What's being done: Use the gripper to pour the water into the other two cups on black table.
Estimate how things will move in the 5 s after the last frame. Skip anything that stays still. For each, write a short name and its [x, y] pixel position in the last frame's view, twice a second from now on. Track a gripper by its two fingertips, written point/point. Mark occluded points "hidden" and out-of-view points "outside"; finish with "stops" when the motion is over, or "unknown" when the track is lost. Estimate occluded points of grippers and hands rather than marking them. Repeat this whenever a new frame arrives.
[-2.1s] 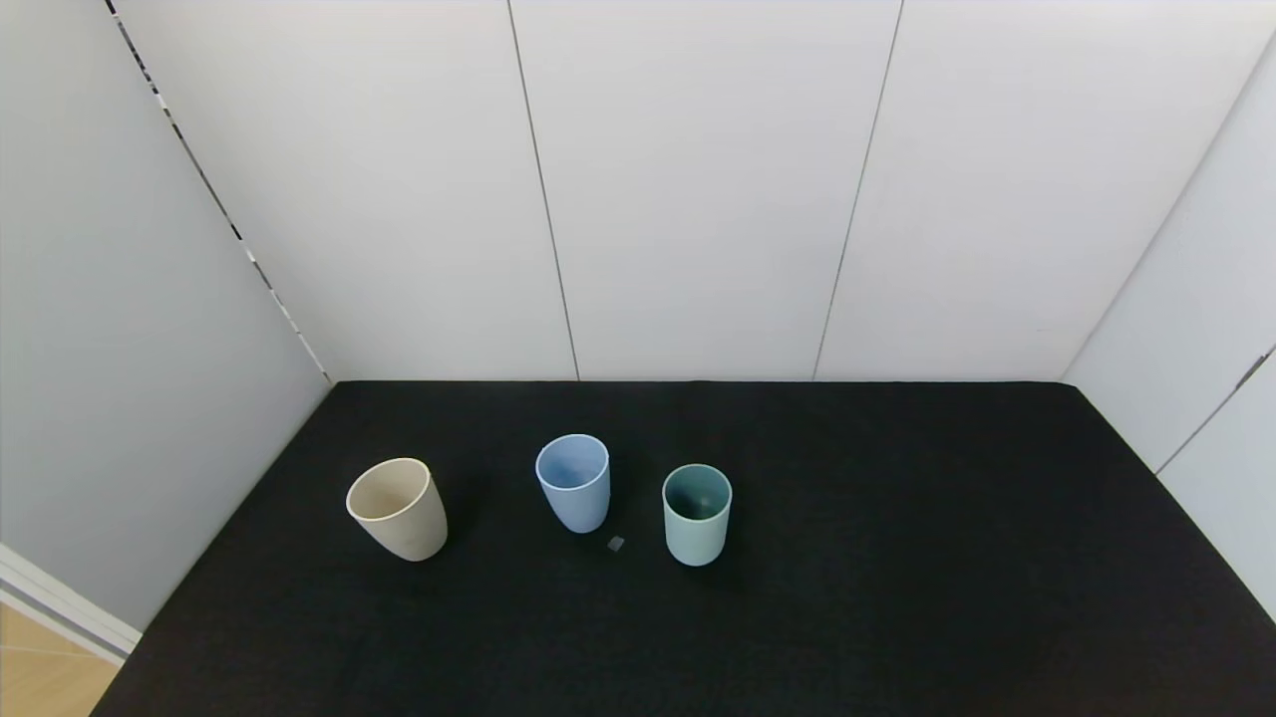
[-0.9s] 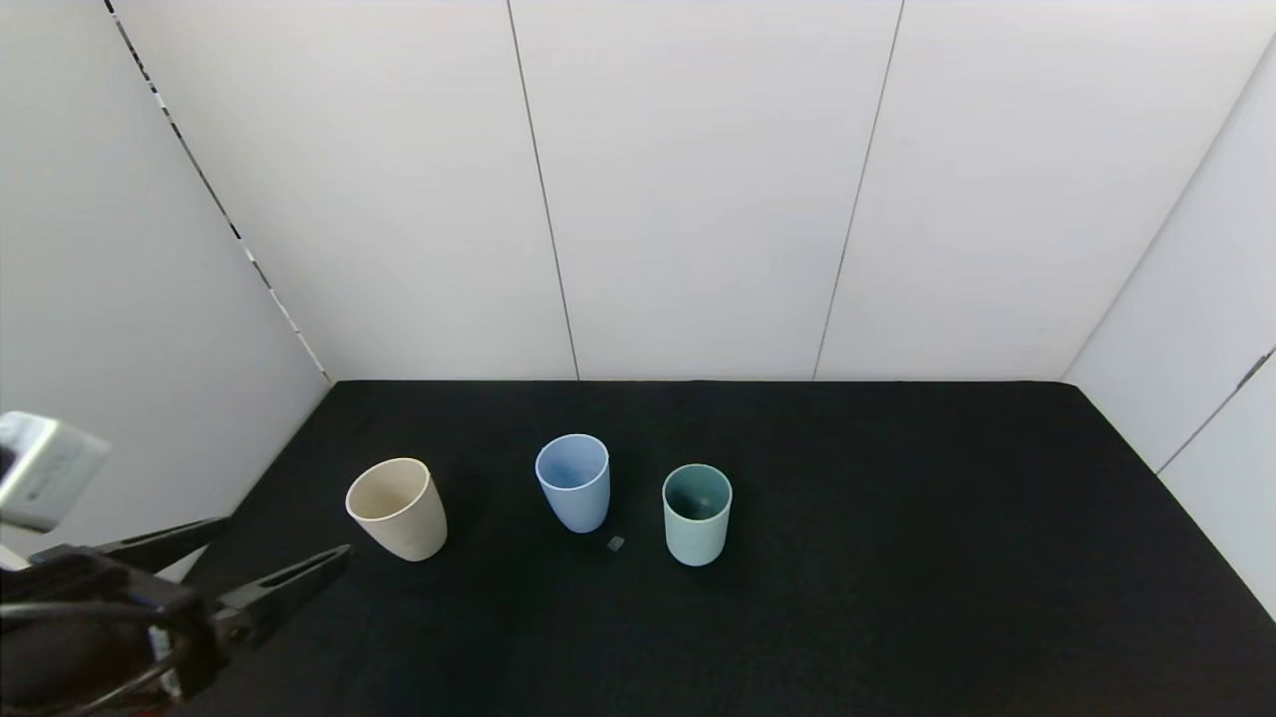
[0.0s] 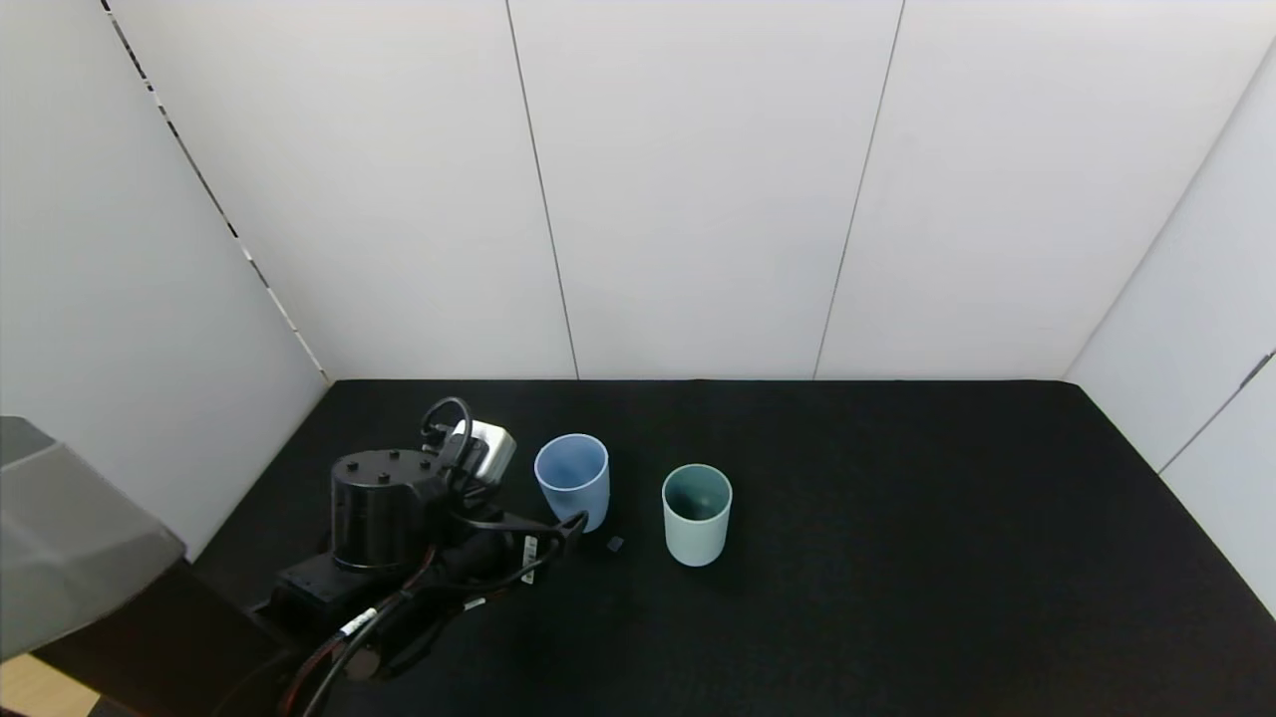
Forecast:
light blue cup: [574, 482] [574, 482] [574, 482] [574, 482] [572, 481] [551, 467] [508, 440] [452, 409] [328, 390] [240, 421] [224, 457]
robot's left gripper: [494, 493]/[576, 517] [519, 496]/[599, 520] [533, 478]/[611, 498] [540, 470]/[616, 488] [546, 472]/[602, 485] [544, 468]/[599, 481] [519, 440]/[577, 453] [424, 394]/[490, 407] [292, 363]/[367, 380] [194, 401]/[274, 428] [192, 443]/[267, 480]

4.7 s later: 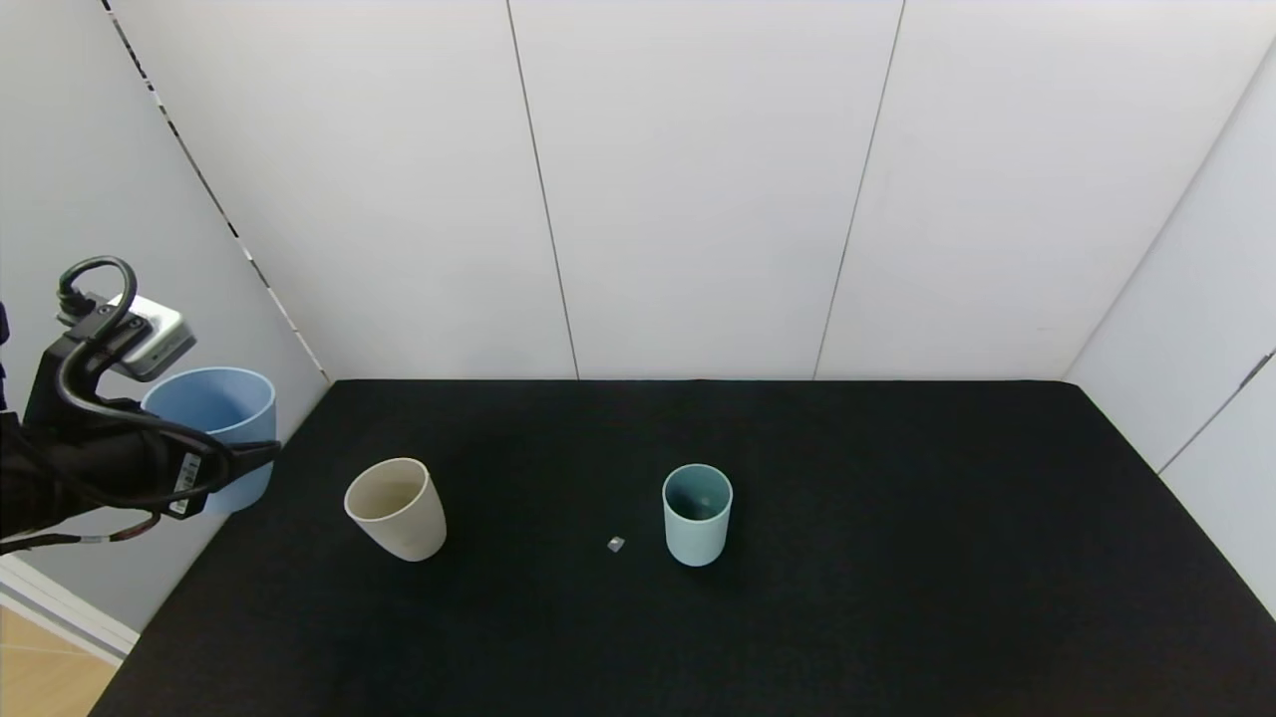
light blue cup: [215, 436] [229, 468] [233, 488] [239, 496] [251, 496] [264, 495] [274, 485] [273, 478] [277, 472] [275, 465] [283, 460]
robot's left gripper: [184, 418]/[263, 447] [198, 448]/[270, 489] [207, 465]/[270, 515] [206, 479]/[261, 533] [220, 466]/[271, 521] [238, 459]/[282, 516] [253, 448]/[291, 507] [253, 437]/[288, 499] [256, 431]/[286, 495] [252, 423]/[280, 487] [253, 408]/[285, 472]

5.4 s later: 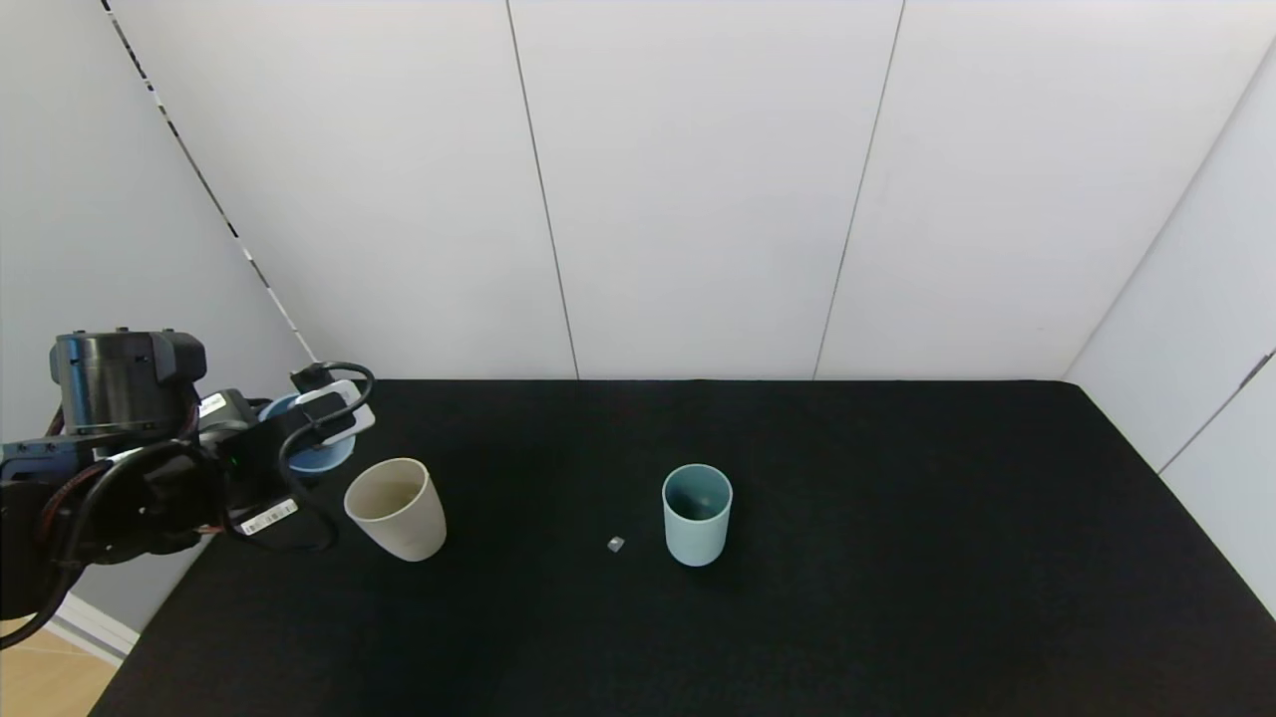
light blue cup: [289, 456] [293, 430] [367, 394] [500, 379] [570, 410] [625, 438] [637, 445] [640, 447] [633, 442] [626, 437] [619, 433]
robot's left gripper: [266, 416]/[306, 475] [262, 396]/[319, 445] [340, 367]/[405, 406] [471, 351]/[533, 394] [542, 382]/[594, 429] [578, 415]/[612, 473] [605, 421]/[633, 480] [618, 423]/[639, 483] [621, 407]/[635, 469] [621, 397]/[629, 461] [623, 389]/[625, 453]

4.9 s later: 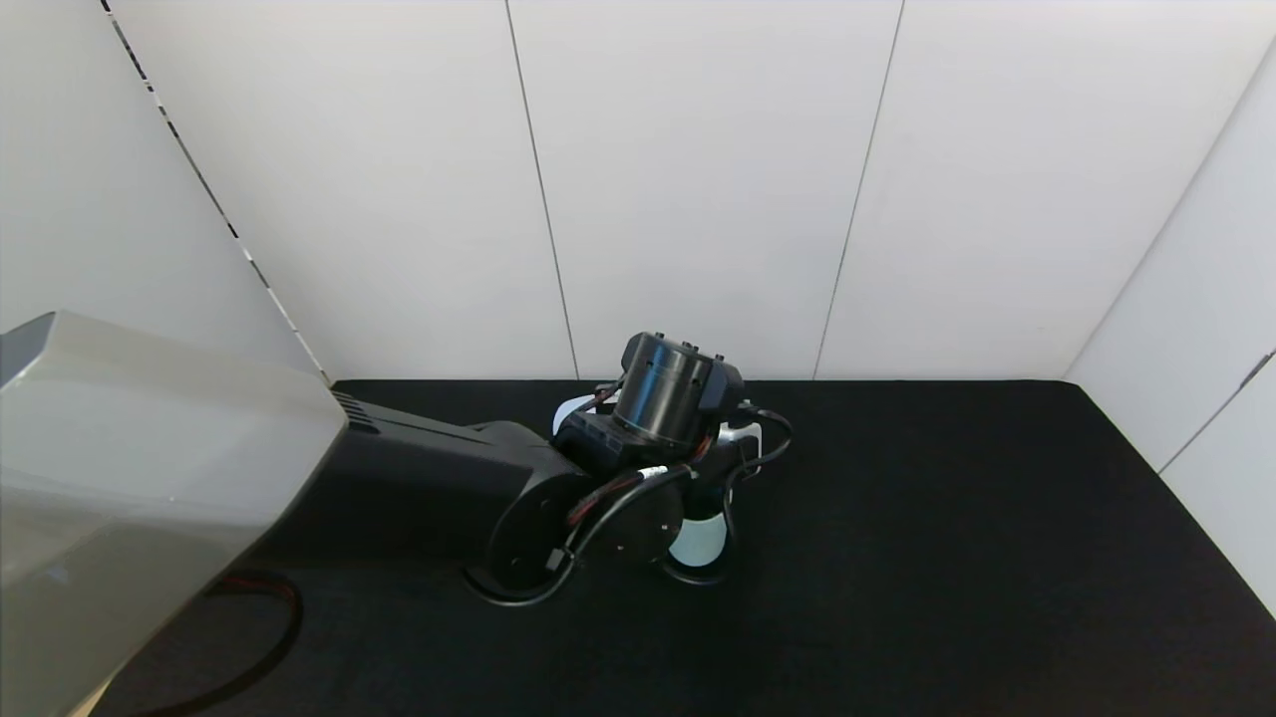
light blue cup: [620, 434] [618, 430] [618, 429] [613, 429] [597, 421] [558, 409] [514, 402] [522, 421] [528, 442] [534, 463] [538, 480]
robot's left gripper: [622, 391]/[625, 456] [625, 387]/[624, 451] [624, 386]/[623, 450] [612, 383]/[626, 447] [570, 385]/[610, 439] [524, 397]/[586, 424] [480, 395]/[546, 403] [489, 413]/[554, 420] [504, 450]/[564, 455] [512, 463]/[570, 467] [513, 472]/[570, 476]

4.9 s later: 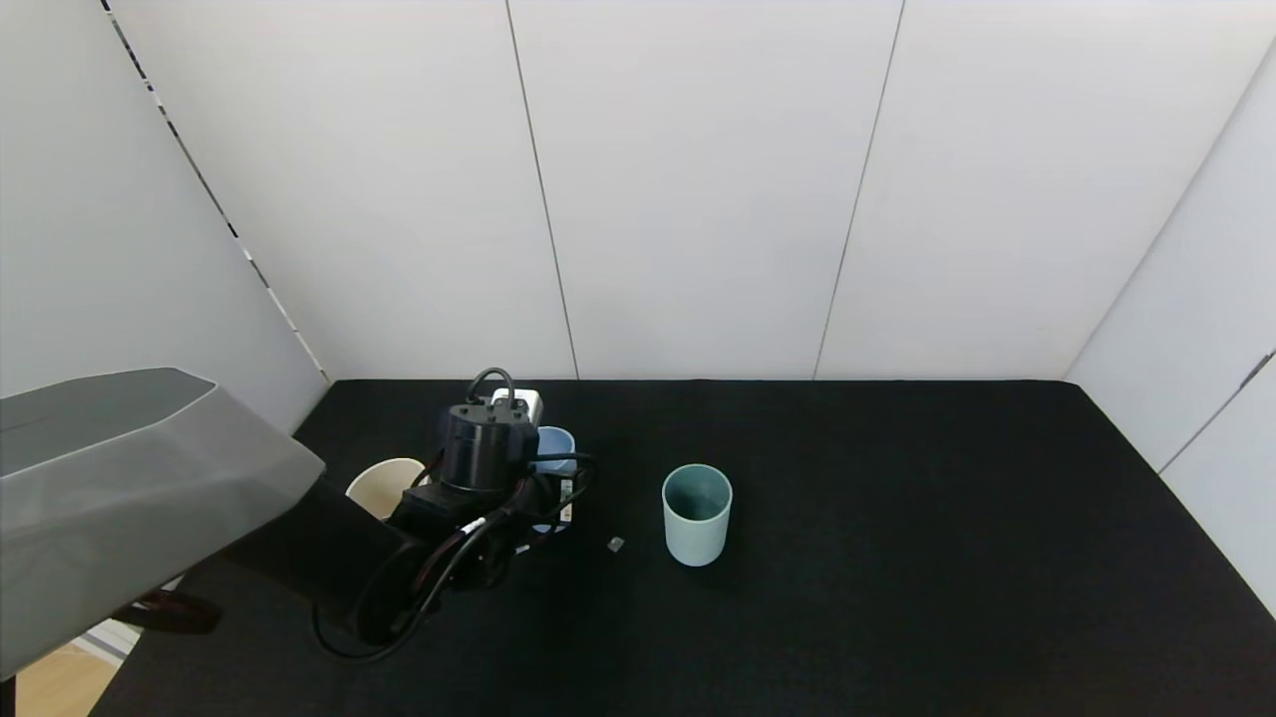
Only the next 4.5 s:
robot's left gripper: [513, 470]/[570, 474] [513, 475]/[569, 480] [507, 477]/[575, 482] [499, 462]/[577, 468] [463, 420]/[557, 427] [378, 424]/[492, 429] [258, 469]/[393, 474] [106, 568]/[251, 565] outside outside

